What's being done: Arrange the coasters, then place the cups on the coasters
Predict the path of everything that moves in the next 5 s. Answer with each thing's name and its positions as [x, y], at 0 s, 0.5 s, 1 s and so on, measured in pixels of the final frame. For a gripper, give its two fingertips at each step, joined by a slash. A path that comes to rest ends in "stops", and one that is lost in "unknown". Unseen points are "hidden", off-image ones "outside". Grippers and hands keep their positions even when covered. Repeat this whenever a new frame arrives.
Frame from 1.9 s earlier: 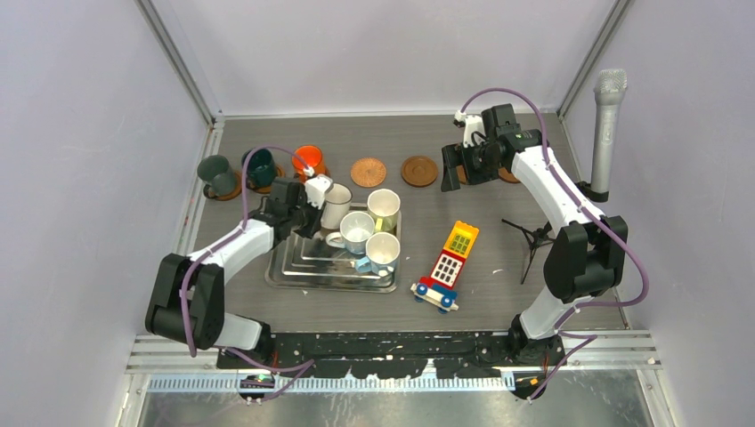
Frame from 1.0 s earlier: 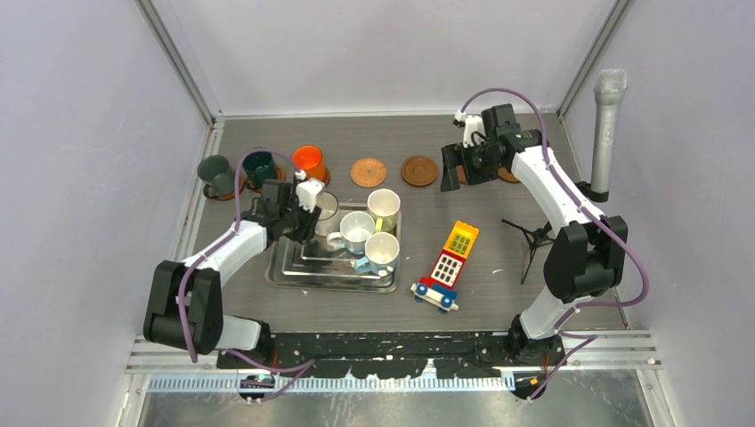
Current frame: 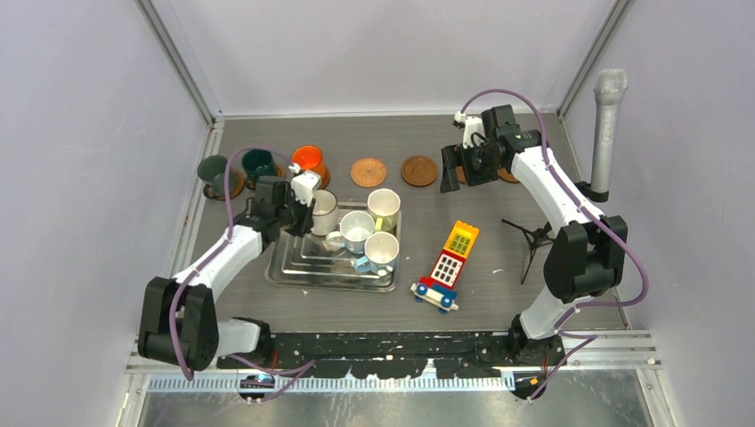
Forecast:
cream mug with black handle: [323, 211] [331, 181] [349, 157] [363, 159] stops
robot's left gripper: [307, 221]/[311, 223] [313, 186]/[318, 188] [340, 160]/[344, 162] [355, 162]/[358, 164] [356, 166]/[360, 168] [350, 163]/[362, 171] [310, 146]/[336, 161] [302, 185]/[324, 208] [323, 230]/[334, 251] [335, 233]/[341, 246] [336, 240]/[338, 244]

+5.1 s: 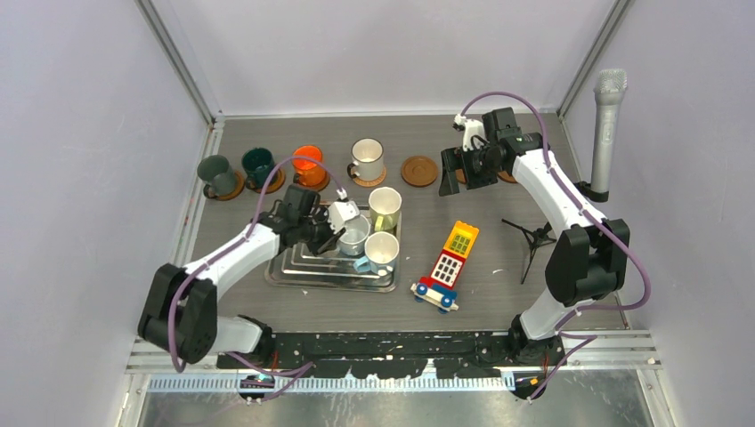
pale blue cup with white handle: [352, 234] [369, 196] [390, 155] [413, 143] [418, 152] [418, 155] stops
robot's left gripper: [334, 241]/[336, 245] [335, 222]/[338, 226] [374, 165]/[377, 170] [397, 155]/[401, 158] [403, 162]/[406, 165] [404, 168]/[408, 171] [405, 169]/[410, 172] [405, 155]/[418, 165] [364, 158]/[380, 172] [337, 234]/[347, 253] [352, 250]/[360, 268]

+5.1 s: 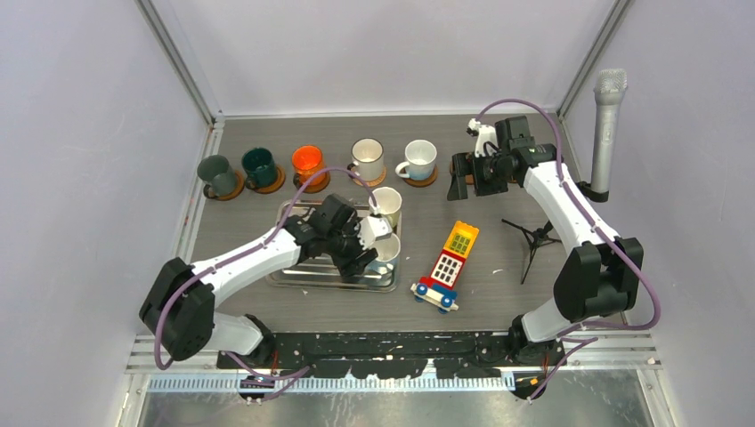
blue mug with blue handle: [382, 251] [383, 250] [402, 211] [420, 172] [438, 133] [453, 140] [468, 148] [473, 152] stops
robot's left gripper: [356, 253]/[363, 271] [362, 257]/[364, 262] [359, 250]/[361, 254] [392, 179]/[395, 183] [423, 151]/[427, 153] [437, 163]/[441, 165] [454, 164]/[458, 167] [460, 161]/[463, 164] [460, 164]/[464, 167] [458, 167]/[462, 170] [457, 170]/[460, 173]
robot's right gripper: [450, 197]/[476, 193] [450, 198]/[475, 193] [438, 192]/[461, 185] [434, 167]/[456, 148] [438, 153]/[463, 133] [438, 153]/[464, 133] [437, 154]/[463, 134] [437, 155]/[463, 135] stops

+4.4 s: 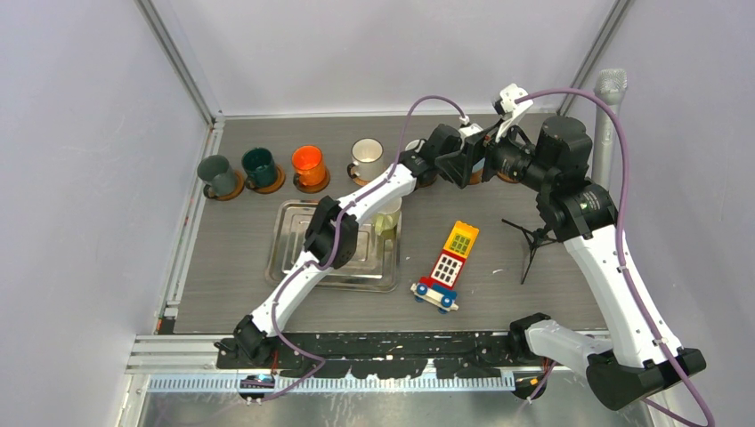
robot's left gripper: [458, 167]/[462, 170] [457, 170]/[460, 173] [459, 165]/[464, 169] [457, 160]/[467, 169] [455, 150]/[473, 165] [404, 124]/[431, 140] [282, 119]/[319, 122] [257, 158]/[294, 154] [249, 165]/[285, 155] stops
robot's right gripper: [437, 159]/[463, 139] [436, 159]/[462, 140] [436, 159]/[462, 140] [437, 161]/[463, 142] [437, 160]/[463, 141] [434, 155]/[460, 142] [400, 193]/[426, 189] [370, 220]/[400, 215] [372, 223]/[394, 222] [379, 224]/[394, 224] [386, 225]/[391, 225]

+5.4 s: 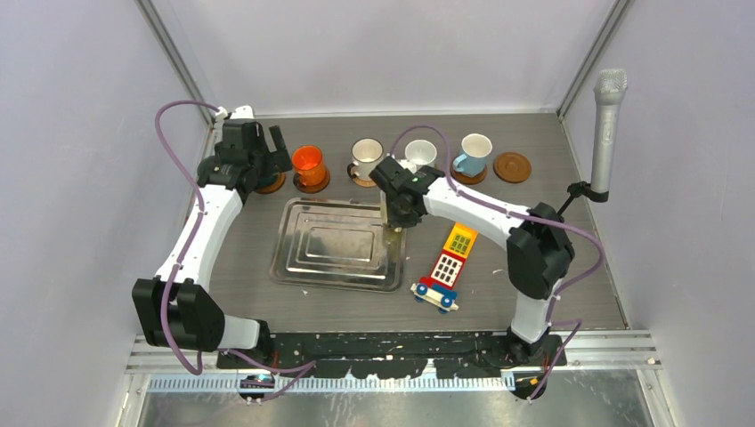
yellow-green mug: [394, 209] [415, 171] [472, 135] hidden [519, 132] [519, 139] [517, 146] [517, 151] stops
robot's left gripper: [250, 170]/[285, 159] [250, 168]/[286, 159] [252, 162]/[288, 153] [259, 160]/[294, 152] stops
robot's right gripper: [395, 226]/[401, 225] [413, 189]/[418, 188] [472, 142]/[478, 143] [502, 142]/[507, 143] [510, 146]/[515, 148] [512, 153]/[517, 155] [510, 157]/[515, 158] [509, 165]/[514, 166] stops

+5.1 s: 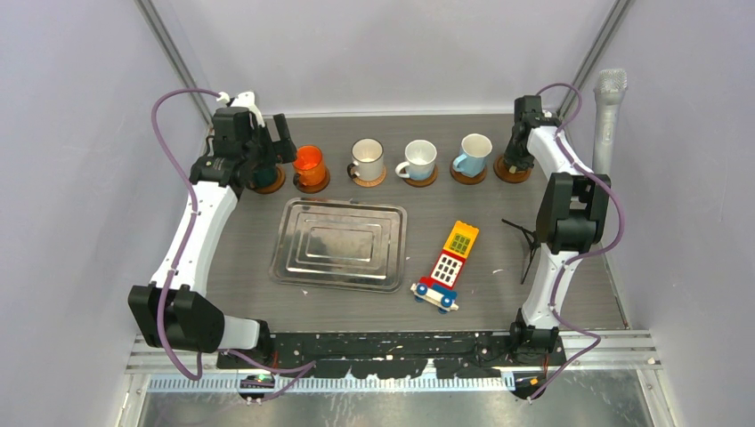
robot's left gripper: [259, 156]/[294, 148] [260, 156]/[295, 148] [262, 156]/[297, 148] [262, 157]/[297, 148] [263, 157]/[297, 149] [263, 157]/[297, 149] [264, 158]/[299, 151] [281, 182]/[311, 193] [306, 247]/[316, 276] [333, 277]/[333, 296] [351, 275]/[351, 281]
robot's right gripper: [511, 168]/[515, 169] [510, 168]/[515, 170] [510, 169]/[515, 171] [511, 169]/[516, 171] [509, 168]/[519, 171] [502, 164]/[524, 171] [494, 158]/[518, 168] [467, 168]/[492, 174] [435, 184]/[458, 179] [443, 182]/[466, 178] [448, 180]/[472, 177]

